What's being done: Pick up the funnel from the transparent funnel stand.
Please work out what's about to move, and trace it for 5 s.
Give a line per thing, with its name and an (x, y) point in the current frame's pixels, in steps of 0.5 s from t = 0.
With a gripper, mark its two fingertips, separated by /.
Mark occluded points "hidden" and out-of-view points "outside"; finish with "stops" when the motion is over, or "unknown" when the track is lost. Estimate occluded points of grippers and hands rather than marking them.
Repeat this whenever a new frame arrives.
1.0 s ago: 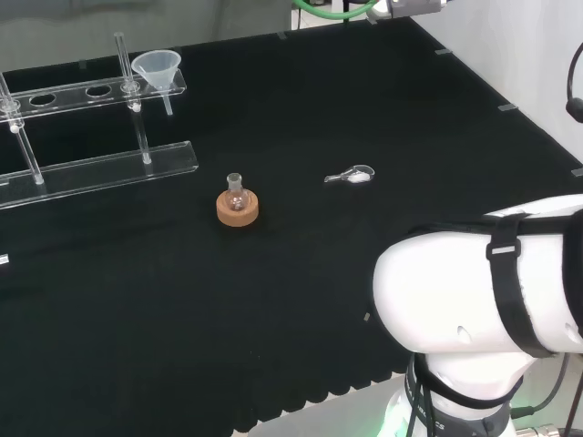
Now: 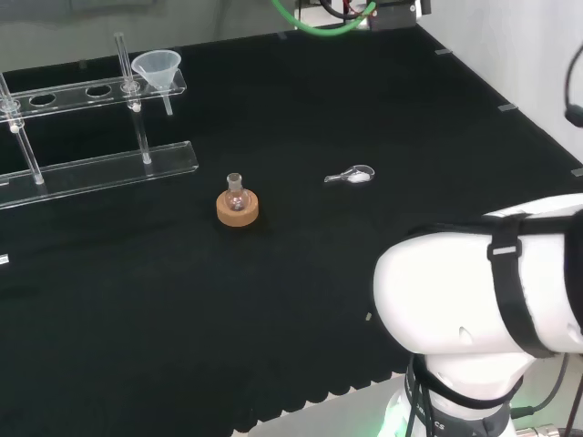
robot gripper: outside outside outside outside outside (122, 19)/(164, 5) (126, 43)/(166, 23) (130, 67)/(168, 41) (129, 80)/(166, 55) (125, 85)/(160, 62) (123, 81)/(160, 58)

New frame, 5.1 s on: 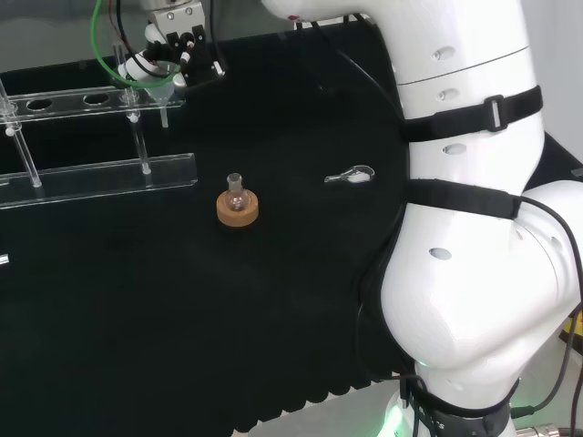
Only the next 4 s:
translucent plastic funnel: (159, 86) (159, 86) (159, 85) (163, 75) (165, 79) (167, 72) (175, 44) (182, 11) hidden
transparent funnel stand: (87, 145) (87, 145) (87, 145) (90, 142) (93, 144) (105, 137) (114, 132) stops
robot gripper: (123, 79)/(160, 56) (122, 83)/(159, 56) (122, 83)/(162, 57) (129, 80)/(170, 54) (127, 84)/(168, 58) (127, 77)/(170, 54) (134, 46)/(176, 31) (141, 9)/(182, 1) outside

